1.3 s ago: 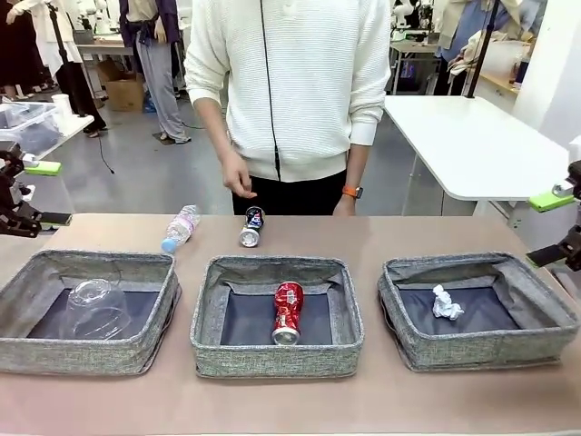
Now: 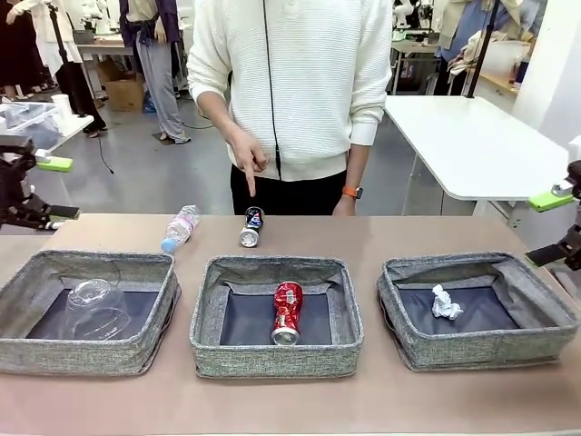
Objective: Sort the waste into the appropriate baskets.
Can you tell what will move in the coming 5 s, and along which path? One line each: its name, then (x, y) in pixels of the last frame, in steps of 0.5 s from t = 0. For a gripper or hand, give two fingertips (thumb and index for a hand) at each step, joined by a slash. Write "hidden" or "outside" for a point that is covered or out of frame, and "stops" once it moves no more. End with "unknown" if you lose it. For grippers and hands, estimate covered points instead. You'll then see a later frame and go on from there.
black Pepsi can: (252, 226) (252, 226) (252, 226) (252, 226) (252, 226) (252, 226) (252, 226) (252, 226) (252, 228) (252, 228) (246, 207)
hand on the left: (263, 167)/(252, 194) (262, 167)/(252, 194) (261, 168)/(252, 194) (260, 168)/(251, 193) (257, 168)/(249, 193) (256, 168)/(249, 193) (256, 168)/(249, 193) (256, 168)/(249, 193) (256, 168)/(249, 193) (255, 168)/(248, 193) (237, 187)/(229, 207)
robot's left gripper: (73, 169)/(78, 211) (206, 188)/(173, 207) (220, 196)/(185, 210) (247, 215)/(208, 218) (265, 218)/(228, 218) (268, 223)/(233, 222) (271, 230)/(238, 229) (255, 233)/(252, 233) (259, 235)/(246, 234) (259, 235)/(248, 234) (290, 213)/(276, 211)

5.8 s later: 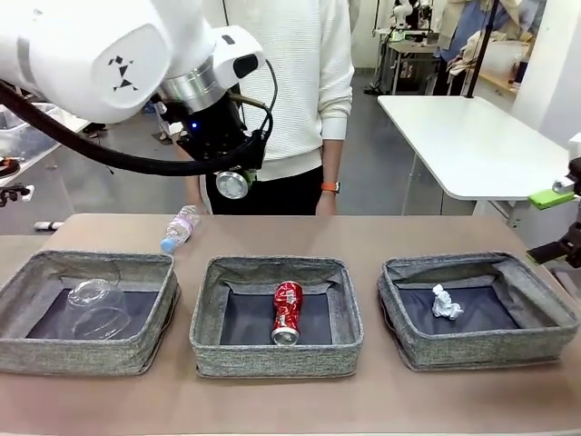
black Pepsi can: (237, 173) (251, 138) (279, 85) (293, 55) (295, 56) (295, 56) (295, 55) (295, 55) (291, 74) (285, 159) (278, 259)
hand on the left: (208, 218)/(200, 230) (210, 217)/(202, 230) (212, 218)/(205, 231) (228, 221)/(220, 233) (240, 220)/(233, 233) (247, 220)/(239, 233) (273, 200)/(270, 217) (280, 197)/(271, 219) (274, 203)/(259, 228) (269, 203)/(254, 227) (262, 202)/(248, 225)
hand on the right: (316, 219)/(322, 232) (316, 219)/(322, 232) (321, 220)/(327, 232) (330, 221)/(336, 234) (336, 222)/(343, 235) stops
robot's left gripper: (248, 176)/(231, 174) (250, 153)/(226, 152) (310, 86)/(279, 86) (310, 67)/(280, 68) (317, 67)/(287, 68) (317, 67)/(286, 68) (317, 67)/(286, 68) (317, 67)/(286, 68) (317, 69)/(287, 70) (305, 170)/(280, 169) (289, 273)/(270, 272)

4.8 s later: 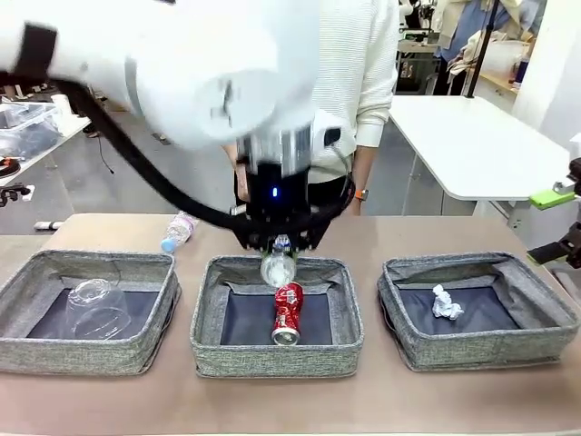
black Pepsi can: (280, 258) (275, 261) (249, 302) (236, 320) stops
hand on the left: (262, 202)/(248, 225) outside outside outside (236, 195)/(228, 212) (219, 209)/(210, 223) (208, 217)/(200, 229) (217, 218)/(208, 230) (232, 215)/(223, 227) (228, 194)/(211, 209) (224, 173)/(199, 191)
hand on the right: (339, 222)/(345, 234) (339, 222)/(345, 234) (337, 222)/(344, 234) (330, 221)/(336, 234) (320, 221)/(327, 234) (314, 221)/(320, 234) (310, 221)/(316, 234) (319, 222)/(325, 235) (332, 225)/(338, 237) stops
robot's left gripper: (295, 261)/(274, 259) (288, 269)/(269, 269) (306, 264)/(252, 264) (308, 263)/(252, 263) (315, 197)/(260, 219) (107, 181)/(85, 233) (2, 179)/outside (27, 178)/(7, 240) (25, 177)/(5, 240) (25, 177)/(5, 240) (53, 181)/(21, 224)

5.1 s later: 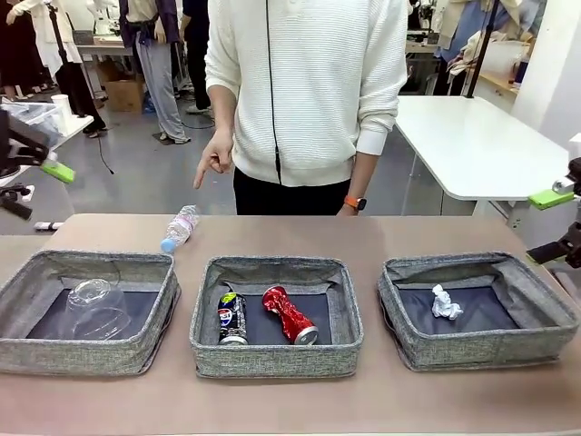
clear plastic bottle with blue cap: (182, 227) (182, 227) (182, 227) (182, 227) (182, 227) (182, 227) (181, 227) (178, 227) (174, 224) (98, 183) (36, 200)
hand on the left: (223, 169)/(196, 187) (223, 169)/(196, 187) (223, 169)/(196, 186) (224, 169)/(197, 187) (224, 169)/(198, 188) (224, 170)/(199, 189) (224, 170)/(200, 189) (223, 171)/(199, 189) (221, 171)/(196, 190) (225, 208)/(229, 213) (207, 219)/(200, 231)
hand on the right: (334, 226)/(340, 239) (333, 226)/(340, 239) (333, 225)/(339, 238) (333, 225)/(339, 238) (333, 225)/(340, 238) (333, 225)/(340, 238) (333, 225)/(340, 238) (332, 225)/(338, 237) (330, 223)/(336, 236) (311, 221)/(318, 233) (308, 219)/(314, 232)
robot's left gripper: (68, 179)/(30, 213) (96, 181)/(51, 192) (130, 206)/(87, 208) (175, 214)/(142, 213) (193, 226)/(162, 226) (196, 231)/(165, 230) (180, 237)/(176, 236) (183, 235)/(173, 234) (174, 233)/(166, 233) (102, 194)/(91, 196) (26, 215)/(12, 215)

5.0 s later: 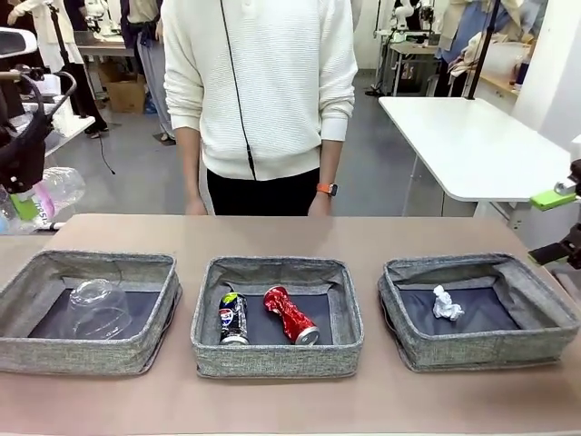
clear plastic bottle with blue cap: (36, 200) (44, 201) (166, 122) (254, 64) (274, 58) (278, 57) (278, 56) (278, 57) (286, 61) (279, 70) (226, 86)
hand on the left: (207, 219)/(200, 231) (207, 219)/(200, 231) (209, 219)/(202, 231) (227, 220)/(219, 232) (237, 220)/(229, 232) (240, 219)/(232, 231) (241, 219)/(234, 231) (226, 200)/(217, 211) (180, 195)/(147, 213) (166, 203)/(126, 218) (165, 203)/(125, 219)
hand on the right: (308, 219)/(314, 232) (306, 219)/(312, 232) (311, 219)/(318, 232) (327, 221)/(333, 233) (336, 223)/(342, 236) (339, 224)/(346, 237) (341, 225)/(348, 238) (338, 224)/(344, 236) (335, 222)/(342, 235) stops
robot's left gripper: (26, 215)/(12, 215) (38, 213)/(24, 213) (168, 140)/(146, 143) (269, 79)/(247, 83) (295, 70)/(273, 75) (294, 69)/(272, 74) (294, 69)/(272, 74) (294, 69)/(272, 74) (310, 74)/(287, 77) (295, 78)/(273, 79) (256, 94)/(236, 95)

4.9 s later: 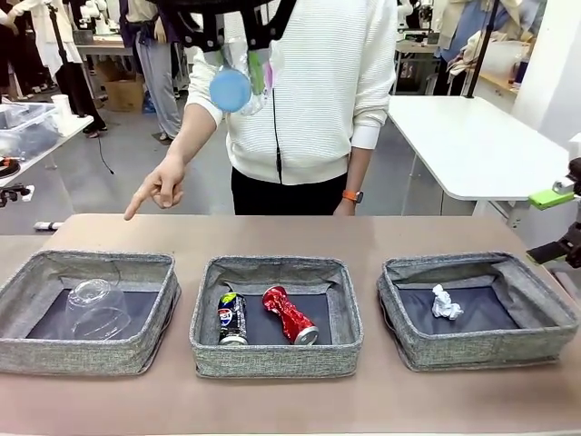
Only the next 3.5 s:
clear plastic bottle with blue cap: (241, 77) (169, 123) (112, 225) (81, 278) (123, 286) (140, 304) stops
hand on the left: (165, 203)/(125, 219) (166, 203)/(126, 219) (165, 202)/(126, 219) (165, 203)/(127, 220) (167, 205)/(129, 222) (165, 205)/(127, 222) (215, 193)/(214, 203) (215, 209)/(213, 220)
hand on the right: (333, 222)/(340, 234) (333, 222)/(340, 234) (332, 221)/(338, 234) (332, 221)/(338, 234) (332, 222)/(339, 234) (331, 222)/(337, 234) (321, 221)/(327, 234) (313, 220)/(319, 233)
robot's left gripper: (258, 90)/(237, 91) (177, 138)/(159, 138) (76, 292)/(59, 298) (91, 287)/(63, 301) (100, 238)/(62, 264) (114, 230)/(60, 267) (147, 182)/(107, 225) (42, 112)/(72, 172)

